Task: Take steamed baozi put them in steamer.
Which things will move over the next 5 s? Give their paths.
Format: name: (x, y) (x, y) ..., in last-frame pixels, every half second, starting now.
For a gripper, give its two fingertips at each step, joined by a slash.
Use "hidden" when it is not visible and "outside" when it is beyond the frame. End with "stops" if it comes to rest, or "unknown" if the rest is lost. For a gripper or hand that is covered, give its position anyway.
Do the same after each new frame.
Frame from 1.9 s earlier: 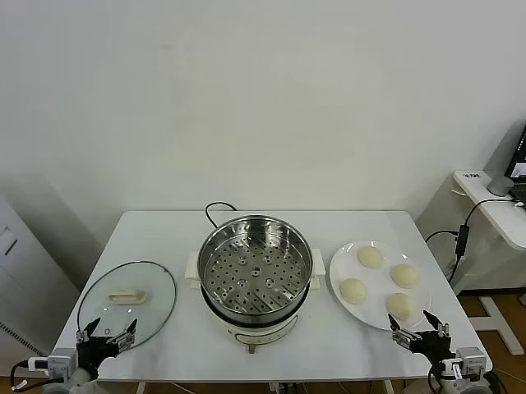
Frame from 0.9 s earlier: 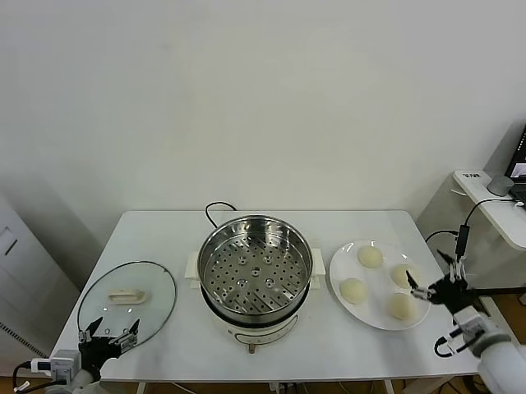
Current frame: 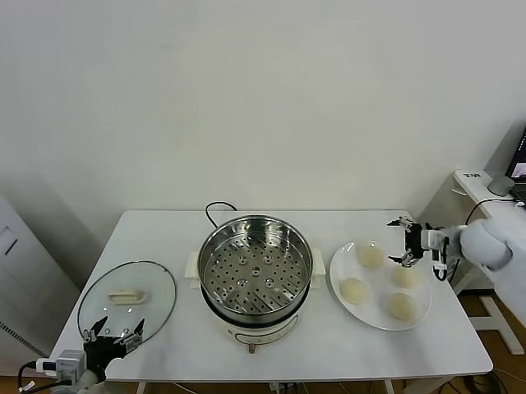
white baozi: (371, 257) (371, 257) (371, 257) (371, 257) (362, 246) (340, 218) (307, 203) (266, 219) (259, 236) (256, 246) (256, 248)
robot's right gripper: (396, 218)/(397, 248) (392, 226)/(399, 254) (380, 228)/(388, 254) (375, 239)/(381, 257) (376, 240)/(380, 252) (352, 204)/(359, 217) (299, 188)/(312, 199) (263, 214)/(279, 219) (256, 232)/(273, 234) (255, 243)/(271, 243) (253, 242)/(278, 242)

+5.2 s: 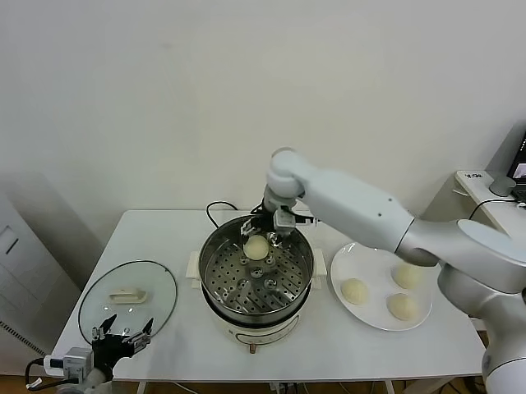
white baozi: (353, 291) (353, 291) (353, 291) (353, 291) (353, 291) (353, 291) (355, 286) (354, 257) (320, 227) (266, 238) (240, 253)
robot's right gripper: (254, 237)/(284, 238) (290, 209)/(320, 221) (343, 215)/(367, 240) (356, 239)/(373, 265) (357, 259)/(371, 285) (356, 272)/(366, 292) (358, 276)/(365, 290) (363, 240)/(369, 255) (320, 208)/(325, 224) (270, 222)/(272, 238) (243, 242)/(244, 258)

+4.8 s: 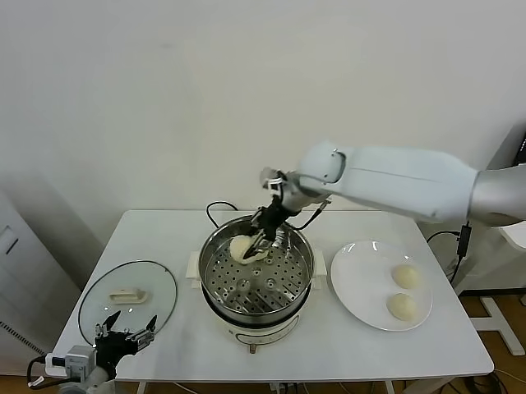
white baozi: (243, 249) (234, 259) (227, 265) stops
white baozi: (402, 306) (402, 306) (402, 306) (402, 306) (402, 306) (402, 306) (402, 306) (402, 306) (402, 306) (395, 295) (349, 246)
robot's right gripper: (251, 235)/(252, 251) (238, 248)/(237, 264) (237, 246)/(236, 271) (264, 229)/(267, 258) (358, 225)/(370, 254) (412, 248)/(431, 278) (412, 266)/(431, 294) (402, 278)/(421, 305) (403, 289)/(415, 307) (403, 285)/(412, 298) (352, 226)/(362, 238)

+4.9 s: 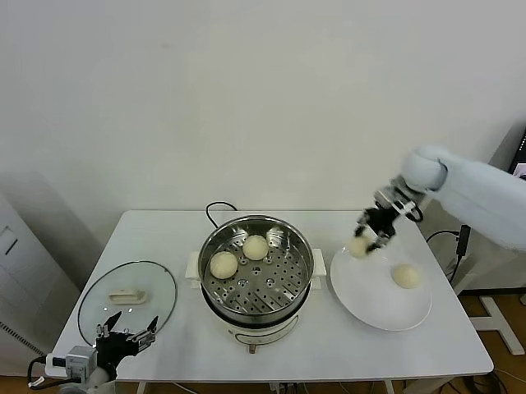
white baozi: (361, 247) (300, 244) (264, 263) (253, 290) (250, 300) stops
robot's right gripper: (365, 235)/(375, 248) (301, 216)/(315, 227) (258, 254)/(276, 259) (251, 287)/(269, 287) (245, 295)/(275, 292) (261, 240)/(295, 246) (343, 200)/(368, 221) (392, 215)/(411, 239) (405, 238)/(422, 263) (408, 249)/(423, 273) (408, 260)/(418, 276)

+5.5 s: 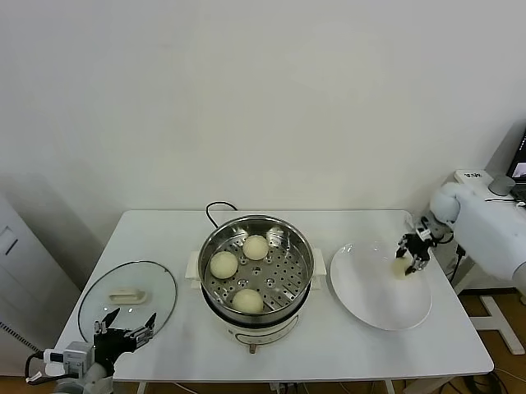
white baozi: (403, 268) (358, 249) (312, 230) (296, 241) (287, 259) (279, 273) stops
robot's left gripper: (131, 295)/(166, 299) (133, 294)/(168, 298) (135, 293)/(170, 297) (135, 293)/(170, 298) (135, 294)/(169, 298) (134, 294)/(169, 299) (133, 291)/(168, 295) (130, 285)/(165, 289) (126, 279)/(162, 282) (112, 266)/(148, 274) (109, 262)/(137, 280)
robot's right gripper: (406, 254)/(414, 268) (376, 219)/(382, 234) (326, 208)/(329, 224) (296, 227)/(297, 244) (291, 248)/(291, 264) (288, 252)/(288, 277) (291, 220)/(288, 249) (322, 166)/(306, 189) (352, 155)/(327, 167) (384, 191)/(357, 195) (407, 230)/(378, 230)

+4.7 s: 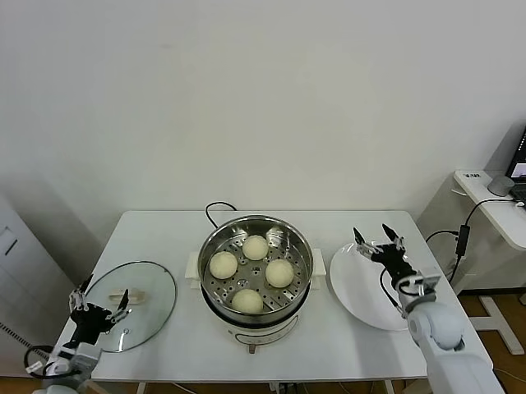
glass lid with cream handle: (127, 306) (127, 306) (127, 306) (128, 306) (127, 302) (115, 287) (111, 261) (140, 255) (169, 249) (201, 250) (232, 252)
robot's left gripper: (105, 262)/(141, 274) (115, 263)/(136, 283) (131, 267)/(138, 286) (130, 262)/(134, 281) (134, 261)/(137, 273) (127, 257)/(128, 258) (112, 224)/(113, 225) (135, 205)/(136, 207) (168, 207)/(169, 209) (204, 210)/(204, 211) (234, 212)/(235, 214)
robot's right gripper: (395, 209)/(367, 212) (412, 237)/(383, 236) (414, 249)/(386, 247) (413, 255)/(385, 253) (414, 258)/(386, 256) (415, 255)/(386, 254) (417, 253)/(388, 251) (419, 249)/(390, 248) (418, 249)/(389, 248) (419, 250)/(390, 249) (421, 252)/(392, 251)

